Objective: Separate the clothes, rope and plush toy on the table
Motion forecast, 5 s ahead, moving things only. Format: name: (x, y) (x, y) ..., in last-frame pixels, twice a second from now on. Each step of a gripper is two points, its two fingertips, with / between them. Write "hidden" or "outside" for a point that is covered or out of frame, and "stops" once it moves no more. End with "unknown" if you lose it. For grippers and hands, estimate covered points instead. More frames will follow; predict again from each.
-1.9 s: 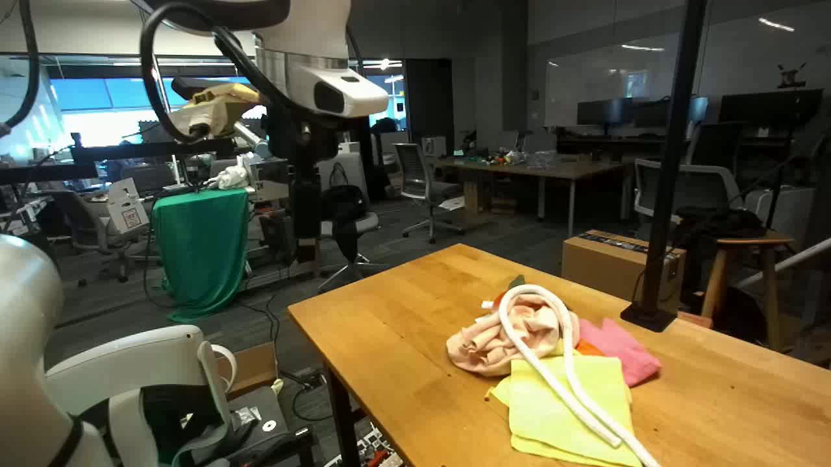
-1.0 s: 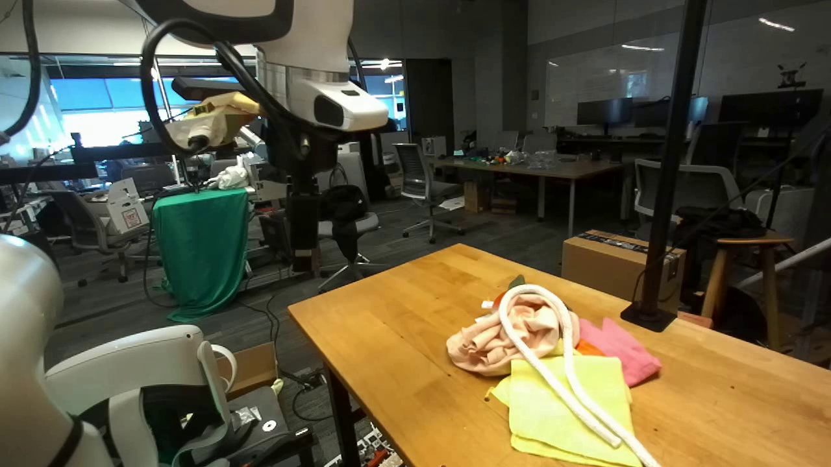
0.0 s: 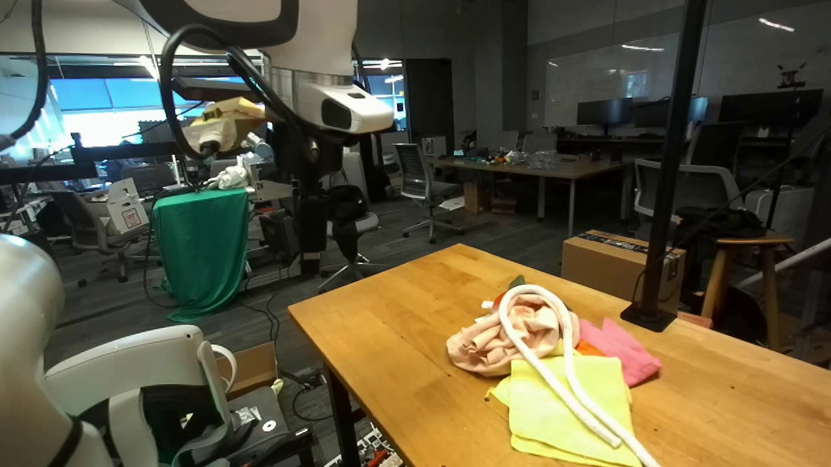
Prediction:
gripper: (313, 272)/(308, 238) (365, 249)/(353, 222) (425, 204)/(401, 195) (462, 189)/(431, 188) (467, 222)/(436, 215) (466, 250)/(435, 239) (465, 281)/(432, 270) (463, 283)/(431, 275) (487, 272)/(455, 267) (497, 280)/(466, 275) (513, 289)/(482, 283)

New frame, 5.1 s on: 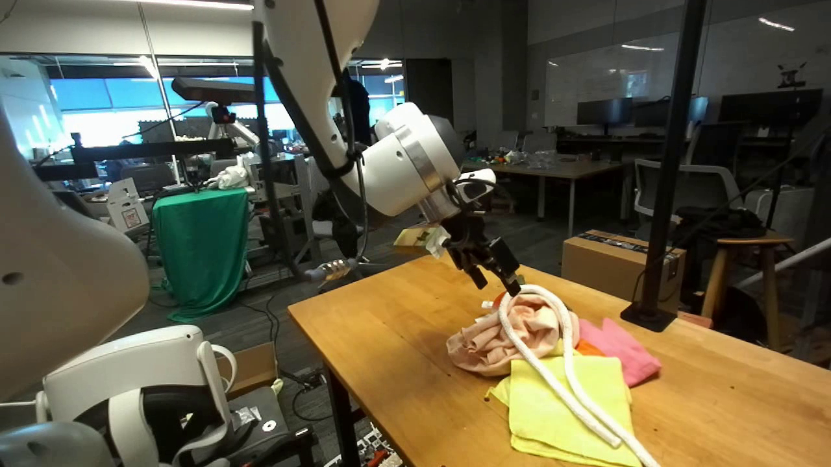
white rope: (564, 366) (564, 366) (564, 366) (564, 366) (564, 366) (563, 366) (561, 364) (560, 352) (563, 316) (567, 269) (557, 266)
gripper: (514, 290)/(483, 284) (529, 293)/(499, 287) (531, 292)/(505, 284) (528, 299)/(506, 287) (535, 303)/(513, 291) (531, 307)/(520, 300) (522, 303)/(520, 301) (520, 289)/(517, 288) (528, 245)/(526, 244) (543, 198)/(541, 198) (538, 183)/(536, 184)

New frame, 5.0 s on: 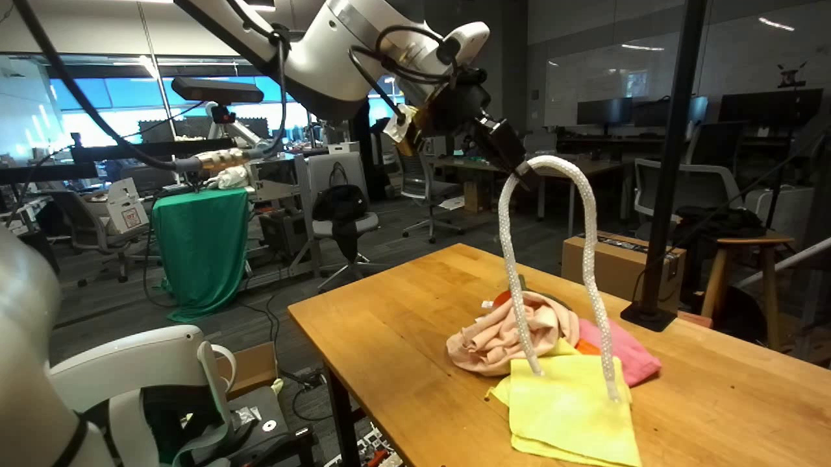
white rope: (557, 266) (558, 274) (637, 285) (722, 296) (787, 321) (728, 443) (718, 452) (710, 453) stops
gripper: (538, 183)/(536, 184) (542, 181)/(540, 182) (602, 186)/(600, 188) (699, 178)/(694, 180) (796, 174)/(791, 177) (827, 206)/(796, 212) (675, 256)/(653, 250) (550, 279)/(538, 266) (505, 286)/(493, 269) (495, 294)/(479, 276) (518, 295)/(500, 278)

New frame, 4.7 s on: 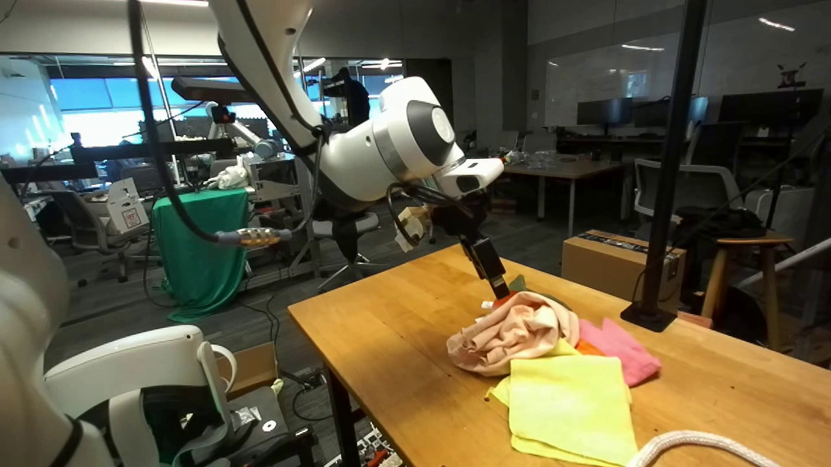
peach cloth: (513, 333) (513, 333) (513, 333) (513, 333) (513, 334) (513, 335) (514, 336) (515, 332) (518, 317) (520, 301) (505, 275)
gripper: (503, 294)/(486, 276) (525, 301)/(509, 281) (524, 311)/(510, 291) (526, 316)/(511, 296) (532, 329)/(514, 309) (530, 337)/(511, 317) (537, 340)/(516, 322) (533, 339)/(524, 332) (530, 316)/(527, 313) (527, 277)/(524, 275) (500, 234)/(497, 234)

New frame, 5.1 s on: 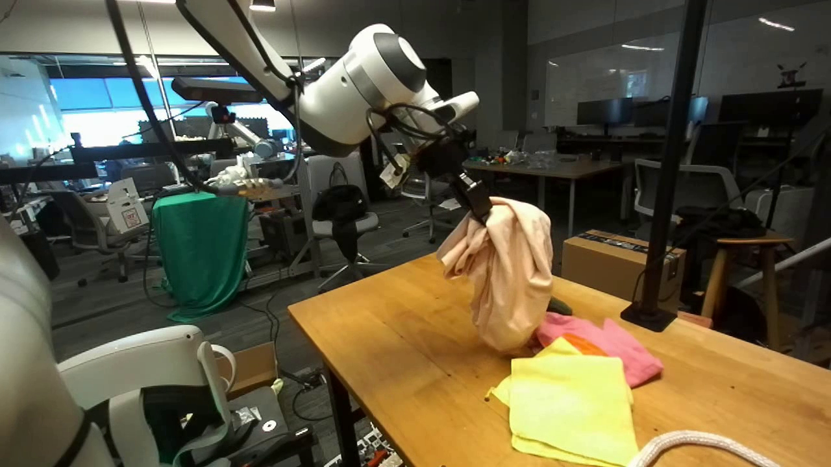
peach cloth: (503, 271) (464, 268) (431, 272) (405, 275) (387, 274) (371, 273) (355, 271) (347, 275) (343, 286) (339, 299) (339, 300)
gripper: (496, 231)/(493, 230) (458, 230)/(456, 229) (427, 236)/(425, 234) (398, 239)/(395, 236) (369, 234)/(367, 230) (353, 234)/(350, 230) (344, 237)/(342, 233) (334, 243)/(332, 239) (329, 250)/(326, 243) (336, 258)/(328, 234) (387, 277)/(371, 256)

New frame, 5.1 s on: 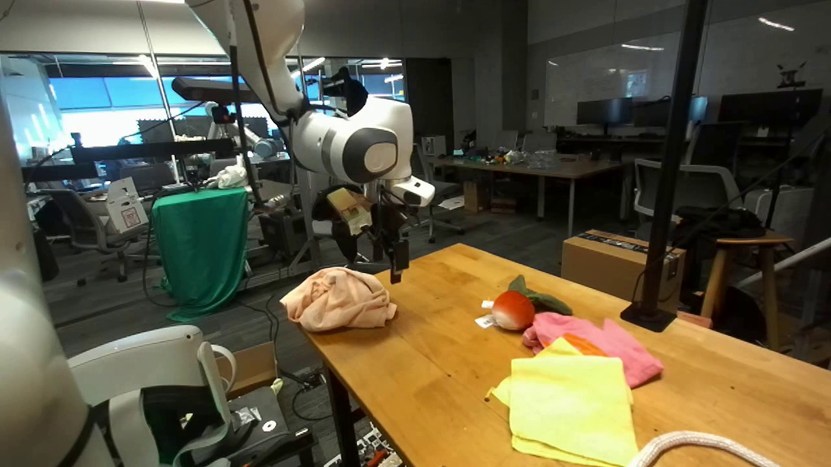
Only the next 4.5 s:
gripper: (395, 280)/(378, 260) (450, 293)/(430, 280) (476, 287)/(456, 276) (500, 288)/(478, 278) (516, 292)/(493, 282) (519, 298)/(495, 288) (524, 308)/(501, 296) (527, 312)/(508, 303) (522, 312)/(515, 308) (519, 304)/(515, 301)

